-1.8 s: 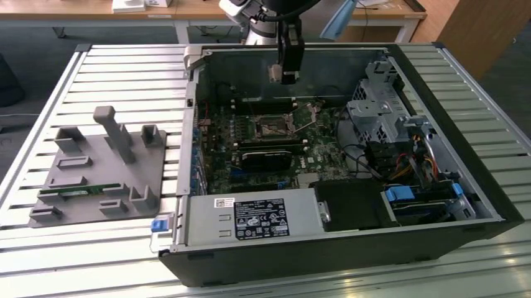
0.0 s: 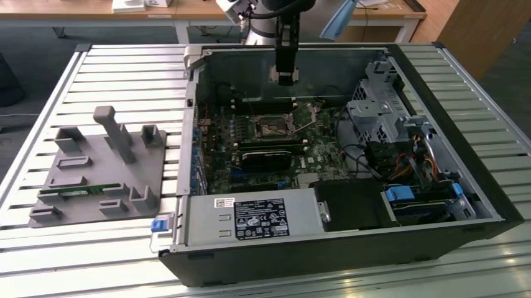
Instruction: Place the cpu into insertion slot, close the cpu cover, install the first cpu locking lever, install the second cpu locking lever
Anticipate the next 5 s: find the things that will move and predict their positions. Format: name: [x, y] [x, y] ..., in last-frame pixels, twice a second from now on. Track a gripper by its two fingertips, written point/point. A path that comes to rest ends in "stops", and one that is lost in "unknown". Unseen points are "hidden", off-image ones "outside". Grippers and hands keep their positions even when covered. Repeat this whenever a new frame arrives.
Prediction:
silver square CPU: [284, 74] [284, 75] [284, 75] [284, 77] [284, 79] [284, 80] [285, 81] stops
gripper: [286, 91]/[287, 75] [286, 91]/[286, 75] [287, 91]/[285, 75] [287, 93]/[284, 77] [287, 94]/[284, 78] [287, 96]/[284, 80] [287, 98]/[284, 82] [291, 98]/[288, 82] stops

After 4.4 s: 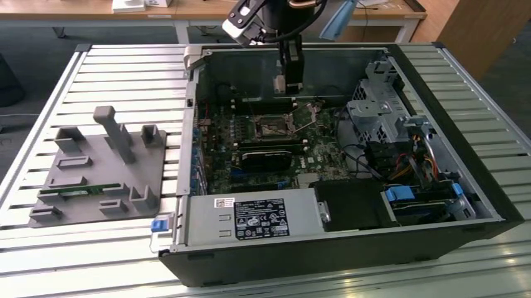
silver square CPU: [288, 84] [286, 85] [284, 86] [281, 87] [278, 88] [276, 89] [276, 89] [277, 89] stops
gripper: [292, 100]/[289, 84] [292, 100]/[288, 84] [289, 101]/[285, 85] [284, 102]/[281, 86] [281, 103]/[278, 87] [280, 104]/[277, 88] [280, 104]/[277, 88] [280, 104]/[277, 88] [282, 104]/[279, 89] stops

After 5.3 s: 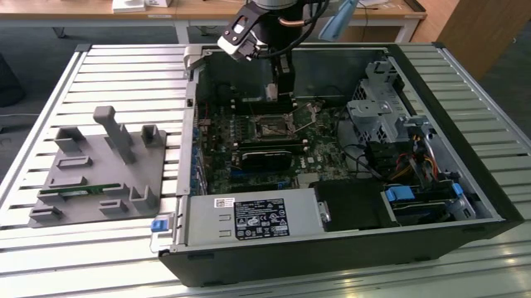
silver square CPU: [280, 92] [280, 93] [279, 95] [279, 98] [278, 100] [277, 102] [276, 105] [276, 107] [276, 110] [276, 112] [275, 114]
gripper: [284, 107]/[279, 91] [283, 108]/[279, 92] [282, 110]/[278, 95] [282, 112]/[278, 97] [280, 114]/[277, 99] [280, 117]/[276, 102] [279, 120]/[275, 105] [279, 122]/[275, 108] [278, 125]/[275, 110] [278, 128]/[274, 113] [277, 130]/[274, 116]

